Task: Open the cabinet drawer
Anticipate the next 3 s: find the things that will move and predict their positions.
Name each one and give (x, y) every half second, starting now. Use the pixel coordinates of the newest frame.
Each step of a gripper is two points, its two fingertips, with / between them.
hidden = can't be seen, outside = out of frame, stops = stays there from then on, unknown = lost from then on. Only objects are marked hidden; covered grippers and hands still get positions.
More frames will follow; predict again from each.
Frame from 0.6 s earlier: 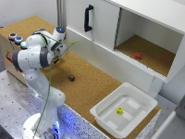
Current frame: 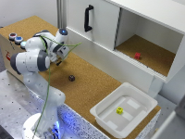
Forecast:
wooden cabinet drawer: (36, 54) (38, 55) (40, 56) (41, 58) (44, 59) (46, 61) (48, 62)
gripper: (58, 55)/(56, 53) (60, 57)/(59, 55) (62, 58)/(61, 56) (65, 60)/(63, 58) (68, 61)/(66, 59) (70, 63)/(69, 61) (72, 62)/(68, 59)

